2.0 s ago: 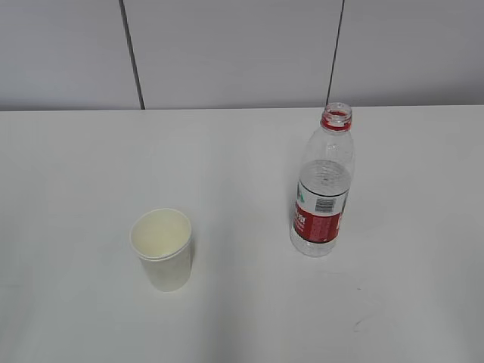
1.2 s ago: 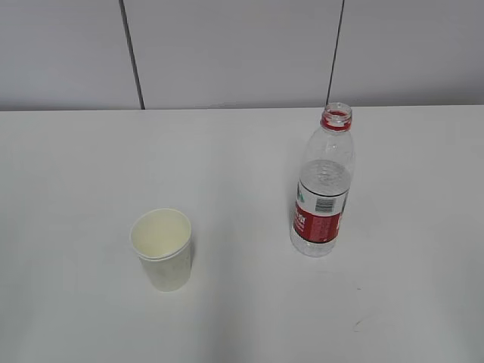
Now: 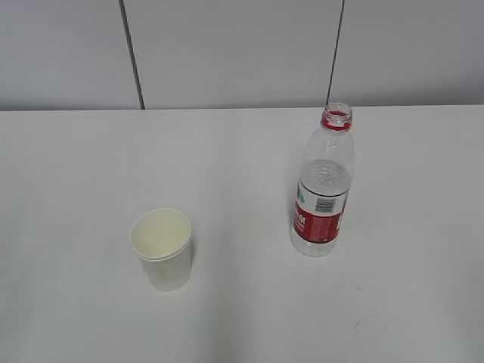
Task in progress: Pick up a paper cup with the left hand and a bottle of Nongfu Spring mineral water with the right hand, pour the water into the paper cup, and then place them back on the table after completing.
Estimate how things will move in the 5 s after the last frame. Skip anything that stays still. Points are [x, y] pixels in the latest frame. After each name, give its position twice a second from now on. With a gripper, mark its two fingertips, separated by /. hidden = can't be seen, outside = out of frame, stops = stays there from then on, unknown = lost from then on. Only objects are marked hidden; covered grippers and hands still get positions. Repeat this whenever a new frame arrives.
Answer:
robot's left gripper: outside outside outside outside outside outside/[36, 170] [57, 222]/[91, 234] [108, 255]/[135, 279] [131, 253]/[165, 284] [141, 264]/[175, 291] [150, 247]/[182, 270]

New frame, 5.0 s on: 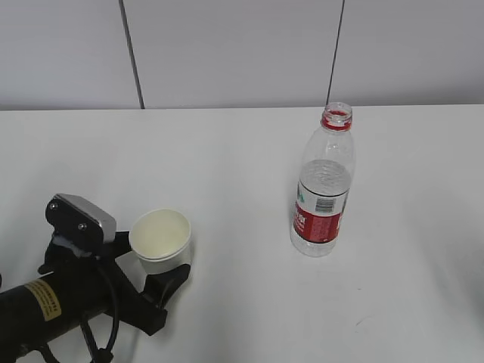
white paper cup: [163, 249] [161, 248] [161, 247] [161, 247] [161, 247] [161, 247] [161, 247] [161, 247] [167, 244] [174, 241] [197, 236]
clear water bottle with red label: [323, 185] [323, 185] [323, 185] [323, 185] [323, 185] [323, 185] [323, 184] [324, 183] [307, 172] [289, 161] [279, 147]
robot's left gripper: [150, 247]/[182, 270] [153, 248]/[178, 267] [154, 249]/[177, 266] [154, 249]/[177, 266] [154, 249]/[177, 266] [154, 249]/[177, 266] [154, 248]/[177, 265] [154, 248]/[177, 265] [166, 249]/[188, 269] [165, 239]/[188, 258] [191, 232]/[211, 252]
robot's right gripper: outside outside outside [442, 198]/[482, 183] [350, 212]/[392, 193] [320, 214]/[357, 199] [302, 196]/[337, 178] [302, 192]/[326, 180] [296, 192]/[315, 176] [275, 175]/[289, 152] [268, 162]/[275, 134]

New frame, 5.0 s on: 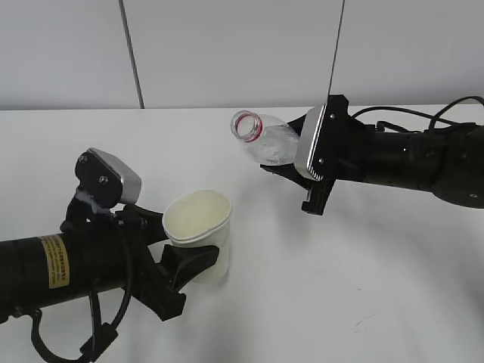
white paper cup: [199, 236] [214, 238] [224, 242] [227, 249] [230, 255] [231, 257] [231, 260] [231, 261] [231, 255] [218, 222] [190, 186]
clear water bottle with red label: [278, 146] [275, 152] [274, 151] [273, 147] [272, 146] [271, 143] [270, 140] [270, 138] [270, 137] [274, 129] [281, 115]
robot's left gripper: [191, 232]/[212, 252] [206, 232]/[224, 257] [216, 232]/[234, 257] [220, 244]/[236, 271] [222, 247]/[238, 276] [223, 248]/[238, 277] [224, 251]/[238, 281] [224, 251]/[238, 281] [224, 252]/[238, 282] [215, 220]/[233, 245] [180, 182]/[204, 197]
robot's right gripper: [268, 162]/[275, 134] [270, 164]/[272, 135] [269, 162]/[269, 132] [267, 156]/[266, 127] [268, 154]/[265, 126] [267, 147]/[263, 119] [267, 144]/[264, 118] [266, 138]/[263, 111] [266, 137]/[263, 110] [261, 140]/[273, 113] [263, 126]/[281, 113]

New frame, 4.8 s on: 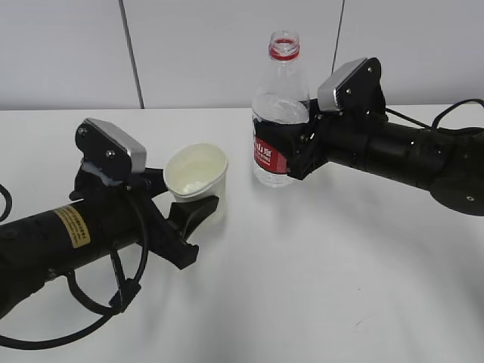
white paper cup: [197, 185] [181, 189] [187, 203] [189, 212] [189, 218] stops
clear water bottle with red label: [281, 114] [281, 117] [265, 153] [262, 168] [268, 169] [266, 174] [272, 172] stops
robot's left gripper: [190, 183]/[213, 202] [175, 191]/[199, 204] [178, 209]/[201, 222] [183, 214]/[206, 228] [177, 214]/[211, 232] [156, 228]/[193, 247] [126, 230]/[163, 246] [63, 196]/[103, 206] [40, 156]/[81, 170] [1, 183]/[44, 200] outside/[38, 208]
robot's right gripper: [263, 127]/[280, 111] [263, 130]/[280, 117] [250, 167]/[264, 154] [247, 182]/[260, 166] [248, 181]/[268, 160] [251, 205]/[271, 178] [320, 199]/[344, 176] [384, 169]/[417, 162] [442, 179]/[482, 176] [451, 197]/outside [468, 160]/outside

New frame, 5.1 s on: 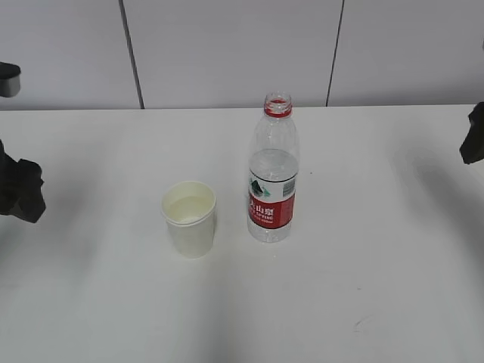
robot's left gripper: outside/[34, 205] outside outside outside stops
robot's right gripper: [470, 158]/outside outside outside [187, 76]/outside outside stops

